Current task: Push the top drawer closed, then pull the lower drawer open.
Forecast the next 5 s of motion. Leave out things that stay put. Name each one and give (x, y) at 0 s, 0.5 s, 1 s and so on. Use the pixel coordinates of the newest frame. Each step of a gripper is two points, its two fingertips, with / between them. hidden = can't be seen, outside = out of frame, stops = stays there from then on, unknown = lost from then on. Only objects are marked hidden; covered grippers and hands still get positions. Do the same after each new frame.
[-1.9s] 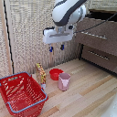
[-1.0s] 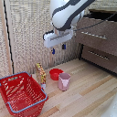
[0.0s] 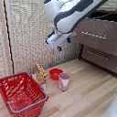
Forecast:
brown fabric drawer with metal handle: (99, 33) (99, 33) (99, 33) (99, 33) (99, 33) (99, 33) (99, 33) (99, 33) (99, 33) (100, 32) (104, 30)
gripper: (69, 42)/(61, 49) (72, 39)/(65, 48) (73, 36)/(67, 45) (75, 35)/(69, 45) (80, 34)/(75, 44) (84, 33)/(80, 43) (91, 32)/(87, 43) (94, 33)/(90, 44) (95, 34)/(93, 39) (96, 33)/(96, 34) (101, 31)/(100, 33)

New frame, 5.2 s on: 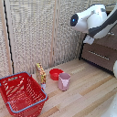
brown fabric drawer with metal handle: (105, 30) (107, 28) (108, 28) stops
gripper: (102, 31)/(101, 32) (106, 29)/(105, 30) (109, 28)/(108, 29) (109, 26)/(106, 29) (107, 23)/(102, 33) (106, 32)/(100, 41) (104, 40)/(98, 49) (103, 46)/(98, 55) (102, 49)/(97, 57) (100, 51)/(96, 59) (100, 52)/(97, 57)

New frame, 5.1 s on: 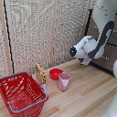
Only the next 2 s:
brown fabric drawer with metal handle: (101, 54) (99, 56) (97, 58) (96, 58) (95, 58)
gripper: (99, 53)/(97, 56) (93, 55)/(93, 56) (86, 58)/(85, 59) (85, 56)/(83, 59) (85, 51)/(80, 59)

